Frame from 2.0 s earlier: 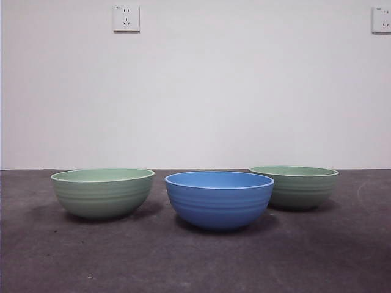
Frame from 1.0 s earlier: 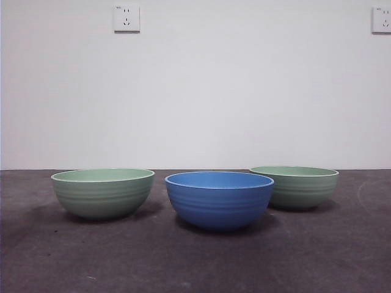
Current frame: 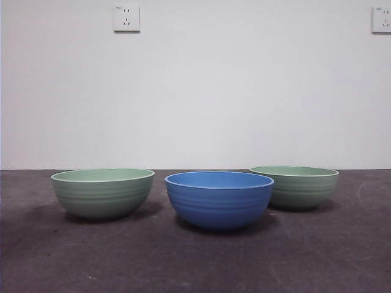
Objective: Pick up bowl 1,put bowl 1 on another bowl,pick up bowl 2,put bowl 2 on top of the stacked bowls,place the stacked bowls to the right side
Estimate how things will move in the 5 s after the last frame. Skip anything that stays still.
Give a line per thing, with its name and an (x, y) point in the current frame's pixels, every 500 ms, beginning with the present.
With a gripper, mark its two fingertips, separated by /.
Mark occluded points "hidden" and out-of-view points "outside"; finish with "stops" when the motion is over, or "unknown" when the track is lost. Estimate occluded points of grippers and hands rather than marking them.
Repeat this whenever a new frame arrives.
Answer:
green bowl: (294, 188) (294, 188) (294, 188) (294, 188) (294, 188) (294, 188) (288, 147) (261, 130) (229, 177) (219, 185) (218, 185)
right gripper: outside outside outside (322, 97)/(383, 130) (312, 151)/(364, 172) (320, 173)/(342, 182) (322, 146)/(329, 148) (297, 126)/(303, 128) (266, 168)/(273, 170) (253, 130)/(280, 138) outside

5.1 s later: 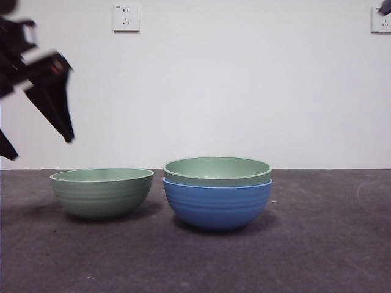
green bowl: (218, 185) (218, 185) (218, 185) (218, 185) (218, 185) (218, 185) (218, 185) (218, 185) (218, 185) (216, 183) (250, 168)
green bowl: (103, 193) (103, 193) (97, 192) (128, 111) (209, 105) (215, 172) (218, 173) (218, 173) (218, 173) (216, 170) (251, 156)
blue bowl: (218, 200) (218, 200) (218, 200) (218, 200) (218, 200) (218, 200) (218, 200) (218, 200) (218, 200) (216, 198) (250, 181)
left gripper: (16, 159)/(70, 142) (40, 189)/(80, 184) (53, 186)/(64, 185) (84, 104)/(90, 103) (164, 96)/(172, 96) (172, 158)/(178, 158) (162, 140)/(188, 135) (145, 51)/(176, 39) outside outside outside
right gripper: outside outside outside outside outside outside outside (275, 67)/(334, 100) (236, 167)/(283, 191) (250, 171)/(270, 189) (285, 157)/(302, 171)

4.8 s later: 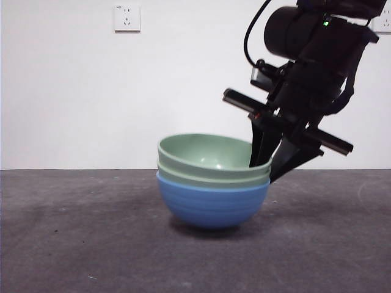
green bowl: (214, 181) (285, 160) (311, 175) stops
green bowl: (214, 167) (286, 149) (311, 164) (312, 167) stops
blue bowl: (213, 195) (284, 172) (310, 187) stops
right gripper: (251, 168)/(269, 183) (317, 151)/(333, 163) (342, 167)/(358, 179) (335, 169)/(365, 189) (385, 82)/(390, 101) outside outside outside outside outside outside

